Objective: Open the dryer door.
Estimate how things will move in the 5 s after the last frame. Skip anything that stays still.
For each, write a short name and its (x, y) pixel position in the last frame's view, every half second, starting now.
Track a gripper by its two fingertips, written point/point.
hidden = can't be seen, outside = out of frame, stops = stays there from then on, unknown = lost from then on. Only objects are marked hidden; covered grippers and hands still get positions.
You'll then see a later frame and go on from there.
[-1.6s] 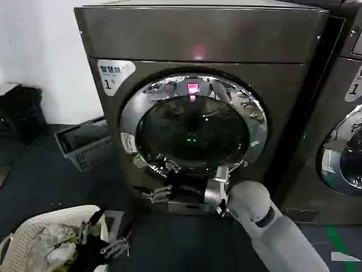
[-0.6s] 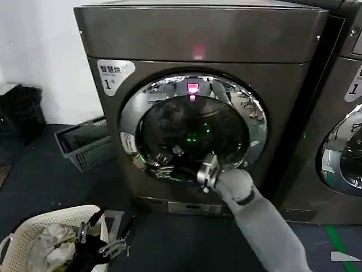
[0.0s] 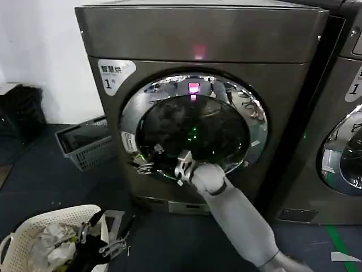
round chrome-rimmed dryer door: (193, 129) (193, 131) (192, 133) (190, 140) (188, 149) (188, 159) (191, 166) (195, 174) (201, 182) (238, 199) (284, 206)
left gripper: (105, 207)/(135, 216) (101, 207)/(129, 215) (92, 205)/(118, 212) (65, 195)/(89, 202) (50, 170)/(74, 176) (65, 151)/(86, 161) (85, 148)/(106, 159) (117, 157)/(133, 175) (151, 169)/(162, 195) (181, 184)/(195, 214) (215, 204)/(227, 239)
right gripper: (127, 163)/(142, 147) (124, 168)/(137, 150) (121, 175)/(133, 155) (122, 193)/(133, 168) (133, 221)/(136, 185) (145, 246)/(144, 205) (165, 256)/(164, 214) (207, 242)/(211, 203) (254, 223)/(265, 187) (320, 205)/(322, 181) outside

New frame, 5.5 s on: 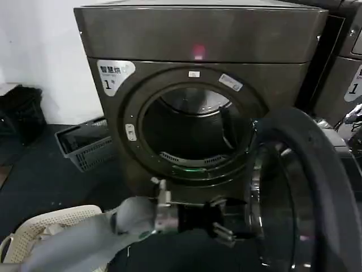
round chrome-rimmed dryer door: (317, 203) (324, 198) (332, 193) (340, 188) (341, 184) stops
left gripper: (247, 202)/(257, 235) (262, 188)/(276, 222) (277, 174)/(295, 208) (291, 160)/(314, 195) (275, 158)/(296, 191) (247, 166)/(261, 199) (199, 185)/(203, 218) (141, 194)/(131, 222) (98, 193)/(82, 213) (91, 190)/(75, 210) (85, 187)/(67, 206)

